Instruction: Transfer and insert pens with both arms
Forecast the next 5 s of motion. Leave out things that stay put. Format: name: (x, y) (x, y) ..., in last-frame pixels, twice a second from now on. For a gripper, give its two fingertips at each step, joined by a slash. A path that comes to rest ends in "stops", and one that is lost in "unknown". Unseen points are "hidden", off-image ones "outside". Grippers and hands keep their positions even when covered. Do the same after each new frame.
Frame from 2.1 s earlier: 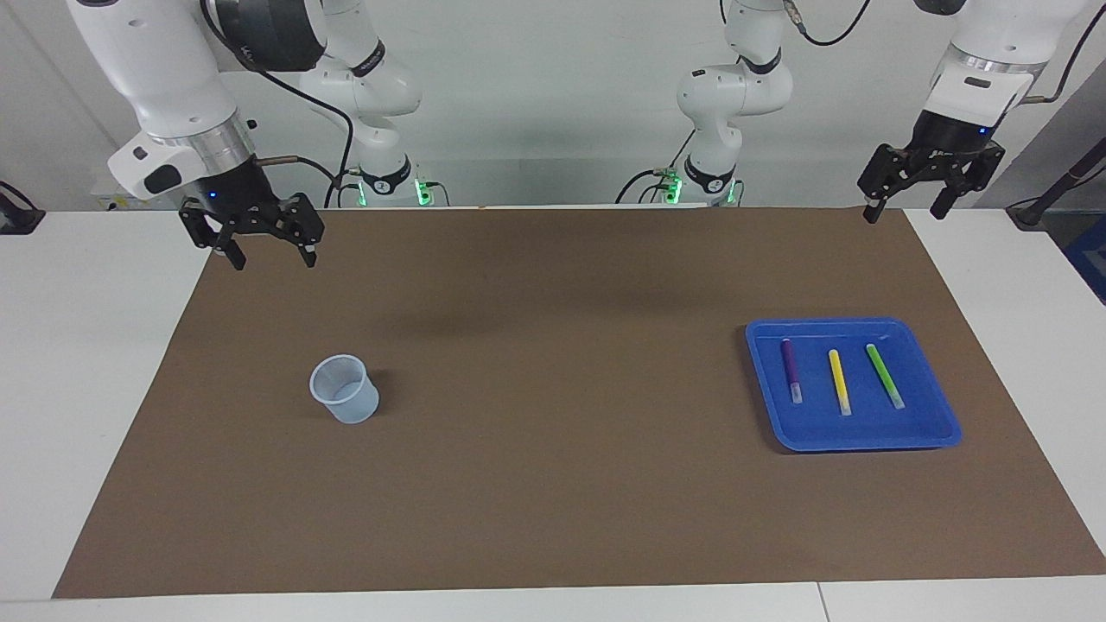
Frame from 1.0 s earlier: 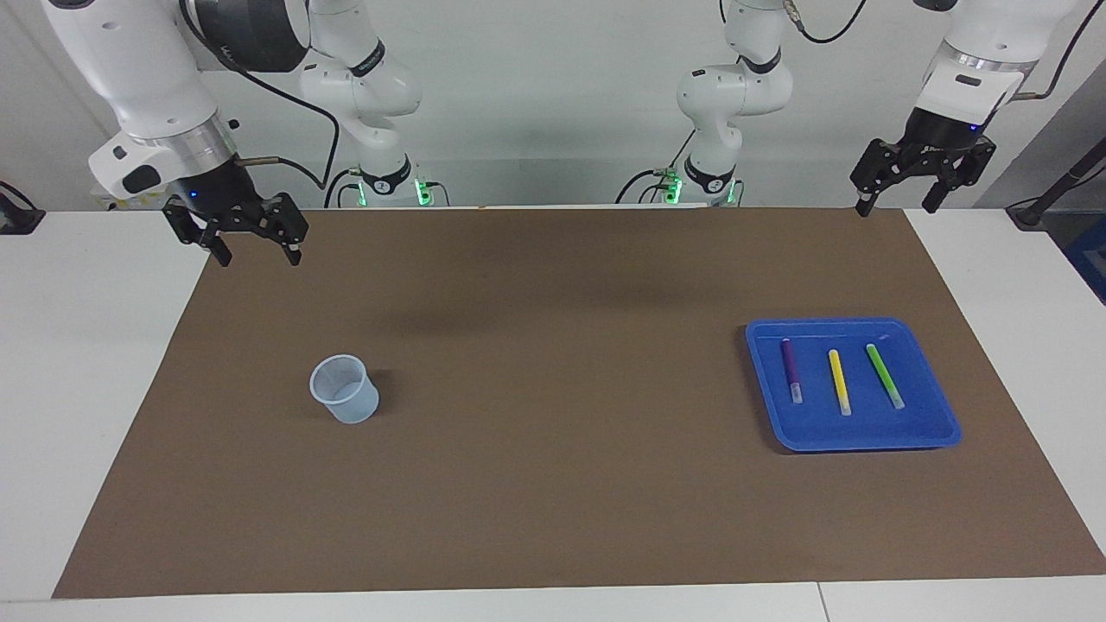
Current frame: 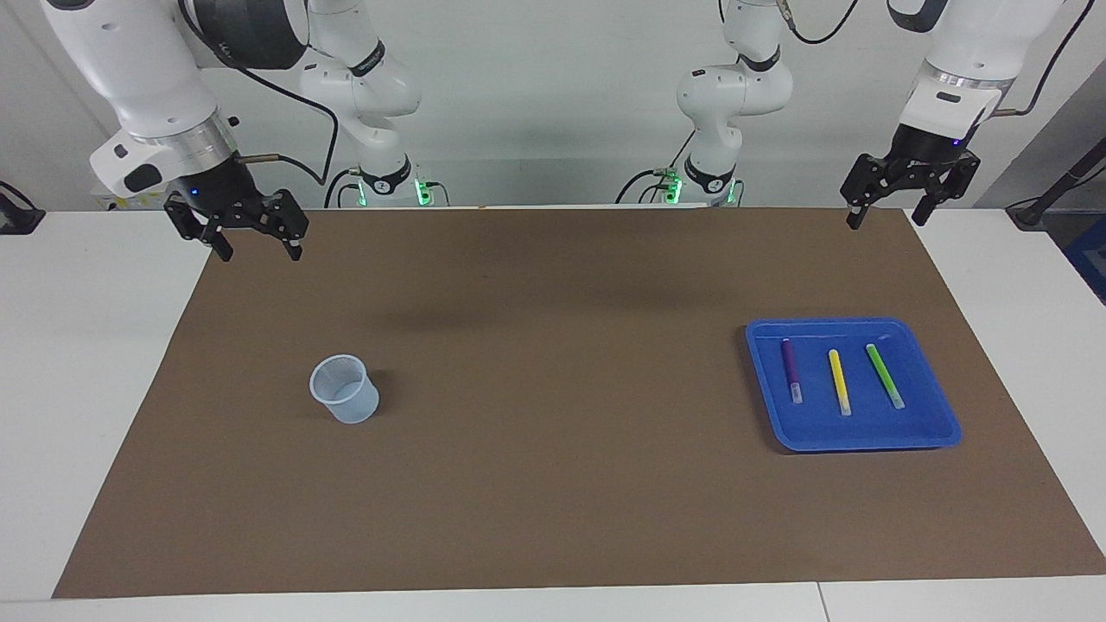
robot's left gripper: (856, 225)/(916, 221) (843, 234)/(901, 230) (842, 248)/(899, 243) (843, 279)/(893, 274) (838, 267)/(889, 264) (838, 263)/(890, 260) (850, 271)/(903, 267) (848, 309)/(900, 309) (860, 307)/(910, 306) (846, 325)/(892, 320) (818, 364)/(859, 357)

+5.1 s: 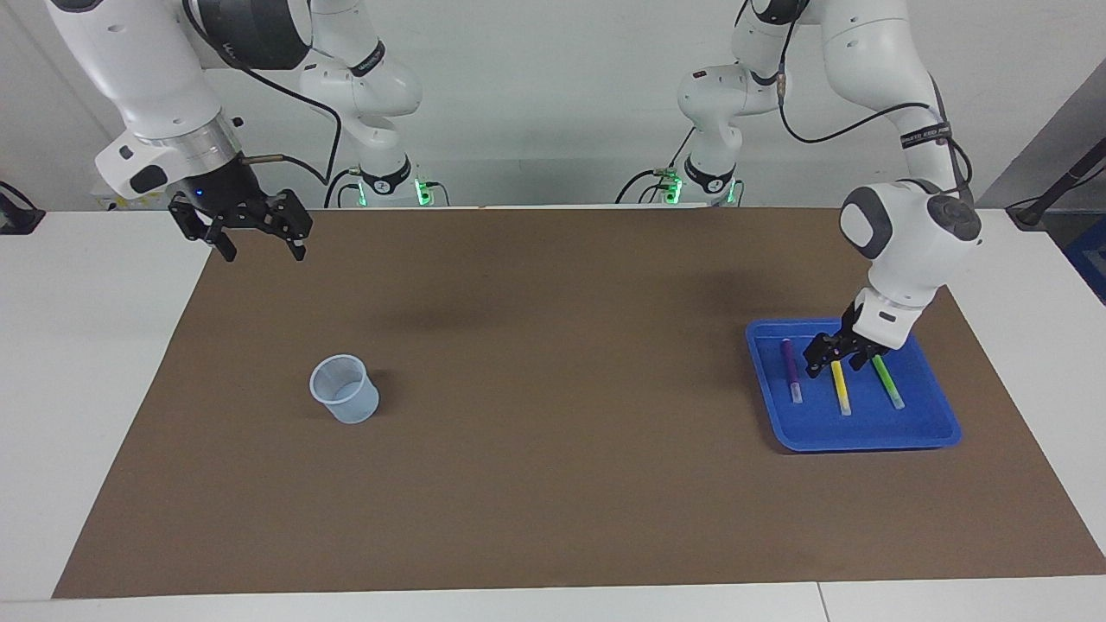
purple pen: (791, 371) (791, 371) (791, 371) (791, 371) (791, 371) (792, 371) (796, 370) (805, 364) (766, 342) (704, 330) (637, 317)
robot's left gripper: (813, 375)/(853, 368) (796, 382)/(833, 377) (793, 380)/(825, 379) (786, 378)/(818, 379) (784, 380)/(809, 381) (789, 382)/(803, 383) (792, 382)/(800, 382) (808, 376)/(815, 376) (768, 354)/(773, 350) (723, 344)/(726, 338) (638, 324)/(638, 317)
robot's right gripper: (235, 256)/(299, 255) (229, 253)/(292, 253) (225, 237)/(290, 237) (237, 239)/(301, 238) (256, 253)/(320, 250) (305, 269)/(367, 262) (331, 291)/(390, 281) (392, 300)/(448, 292) (446, 293)/(494, 290) (506, 287)/(547, 289) (520, 303)/(558, 307)

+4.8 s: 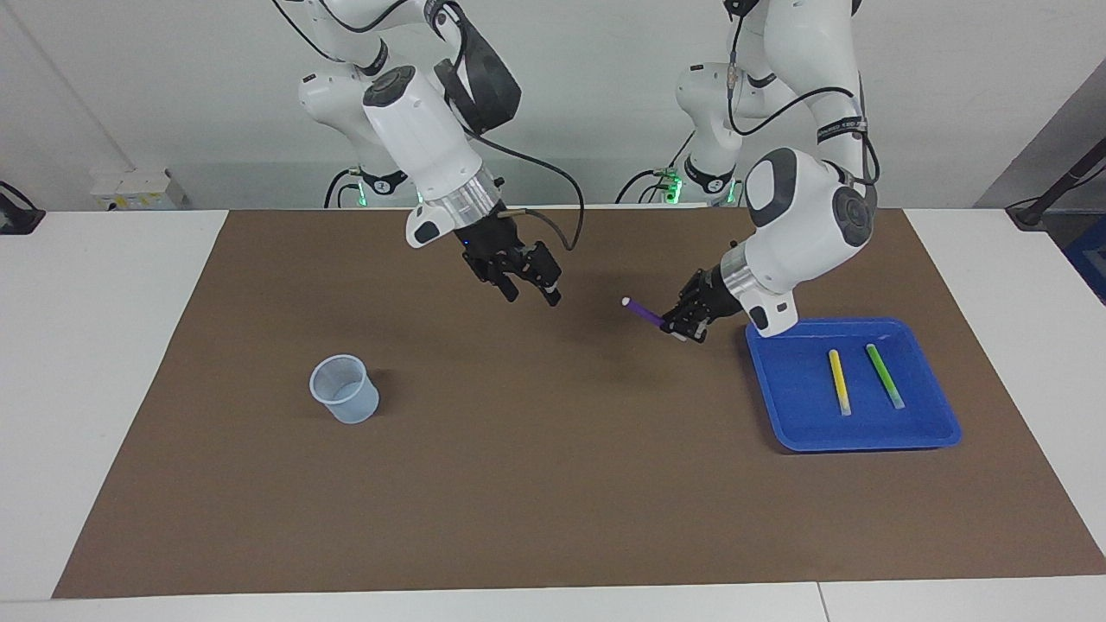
purple pen: (655, 320) (614, 315) (591, 333) (597, 393) (600, 398) stops
robot's left gripper: (665, 331)/(667, 324) (626, 325)/(626, 318) (596, 327)/(595, 319) (595, 324)/(595, 323) (596, 325)/(596, 324) (638, 342)/(639, 325) (712, 353)/(723, 335) (761, 363)/(792, 357) (781, 373)/(824, 374) (830, 400)/(874, 398) (836, 413)/(881, 417)
robot's right gripper: (515, 298)/(554, 302) (530, 304)/(565, 308) (533, 304)/(567, 308) (532, 305)/(565, 308) (531, 306)/(565, 307) (490, 345)/(529, 337) (515, 377)/(547, 361) (550, 394)/(578, 376) (561, 399)/(588, 381) (565, 395)/(592, 378) (576, 395)/(598, 380)

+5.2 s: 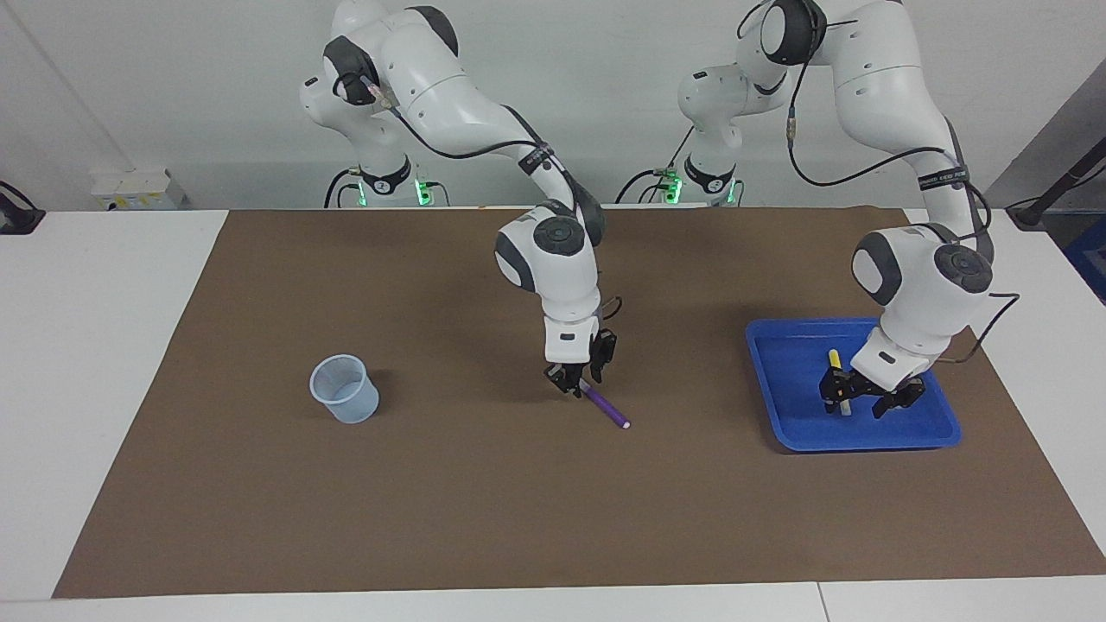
purple pen: (601, 401) (602, 401) (603, 401) (571, 404) (488, 394) (384, 374) (280, 370) (300, 373) (309, 367) (312, 375) (339, 390)
yellow pen: (840, 382) (840, 382) (838, 382) (833, 374) (811, 359) (778, 341) (692, 319) (637, 310) (622, 311) (612, 310) (610, 309)
robot's left gripper: (830, 410)/(874, 414) (830, 400)/(870, 403) (831, 397)/(850, 399) (826, 386)/(834, 387) (829, 381)/(837, 381) (778, 358)/(784, 356) (702, 337)/(705, 331) (641, 323)/(643, 316) (629, 325)/(630, 317) (616, 323)/(617, 315) (616, 323)/(617, 315)
robot's right gripper: (577, 395)/(597, 381) (582, 395)/(598, 383) (588, 396)/(594, 391) (563, 397)/(570, 392) (473, 379)/(481, 374) (360, 359)/(369, 353) (254, 357)/(263, 351) (275, 367)/(280, 359) (289, 366)/(292, 357) (293, 377)/(296, 369) (293, 387)/(302, 361)

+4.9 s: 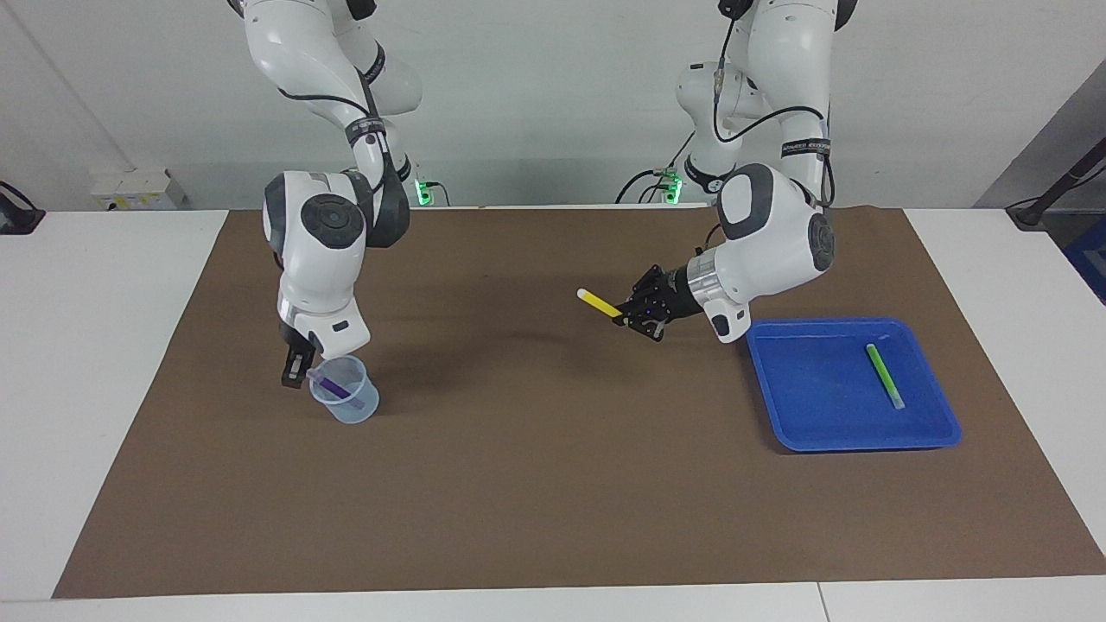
yellow pen: (610, 309) (610, 309) (610, 309) (604, 310) (597, 313) (590, 317) (587, 318) (584, 318) (577, 321) (571, 321) (556, 320)
robot's left gripper: (616, 323)/(617, 315) (616, 324)/(617, 316) (616, 324)/(617, 316) (610, 324)/(610, 316) (606, 326)/(606, 318) (596, 329)/(596, 320) (593, 331)/(593, 323) (589, 332)/(588, 323) (585, 333)/(585, 324) (587, 334)/(586, 326) (592, 343)/(589, 318)
robot's right gripper: (294, 385)/(301, 364) (297, 384)/(321, 340) (371, 340)/(421, 310) (415, 330)/(464, 317) (490, 326)/(528, 323) (523, 324)/(556, 326) (534, 321)/(564, 326) (544, 317)/(574, 322) (551, 317)/(576, 321) (561, 318)/(570, 320) (553, 317)/(563, 318)

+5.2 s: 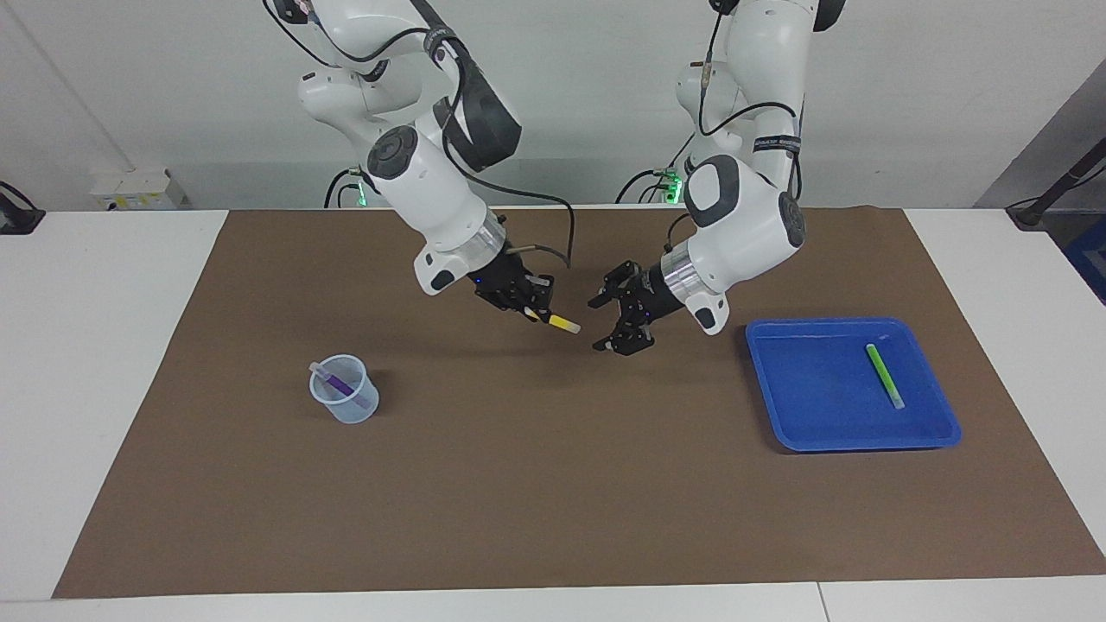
yellow pen: (551, 320) (449, 329) (351, 345) (320, 362) (339, 375) (347, 392) stops
robot's left gripper: (596, 348)/(591, 310) (610, 333)/(615, 294) (631, 333)/(637, 296) (654, 342)/(665, 309) (736, 350)/(768, 333) (779, 361)/(824, 353) (845, 389)/(891, 384) (862, 387)/(904, 383) (867, 386)/(908, 385) (869, 389)/(896, 389) (873, 388)/(897, 387)
robot's right gripper: (535, 318)/(545, 319) (435, 327)/(447, 326) (329, 345)/(342, 341) (304, 362)/(318, 358) (325, 369)/(338, 365) (319, 366)/(353, 355) (309, 338)/(367, 321) (297, 319)/(358, 303) (288, 311)/(349, 296) (345, 289)/(399, 283) (418, 285)/(466, 291)

